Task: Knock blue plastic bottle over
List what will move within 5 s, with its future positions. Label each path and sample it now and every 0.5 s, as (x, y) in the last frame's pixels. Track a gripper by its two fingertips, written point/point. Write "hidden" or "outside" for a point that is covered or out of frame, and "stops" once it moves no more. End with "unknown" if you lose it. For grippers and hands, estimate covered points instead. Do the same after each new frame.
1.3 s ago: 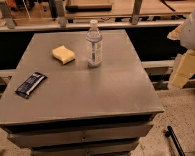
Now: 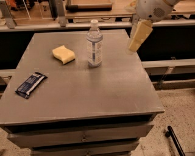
clear plastic bottle with blue label: (94, 46) (94, 46) (94, 46) (94, 46) (94, 46) (94, 46) (94, 46) (92, 47) (95, 45) (96, 43) (90, 44)
robot gripper with yellow fingers: (129, 53)/(125, 8) (117, 50)/(111, 10) (112, 50)/(105, 11) (105, 51)/(102, 14) (98, 53)/(99, 16) (95, 56)/(96, 21) (91, 61)/(93, 29) (88, 56)/(90, 37) (91, 54)/(92, 38) (93, 53)/(92, 37) (90, 55)/(86, 40)

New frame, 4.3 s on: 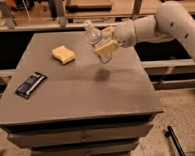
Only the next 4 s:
clear plastic bottle with blue label: (98, 43) (92, 44) (85, 45) (76, 50) (69, 58) (69, 61) (70, 63) stops
robot gripper with yellow fingers: (94, 52)/(94, 37) (91, 54)/(88, 39) (85, 56)/(80, 41) (79, 61)/(72, 46) (72, 67)/(63, 52) (77, 73)/(56, 43) (82, 75)/(56, 39) (89, 75)/(63, 37) (102, 72)/(77, 37)

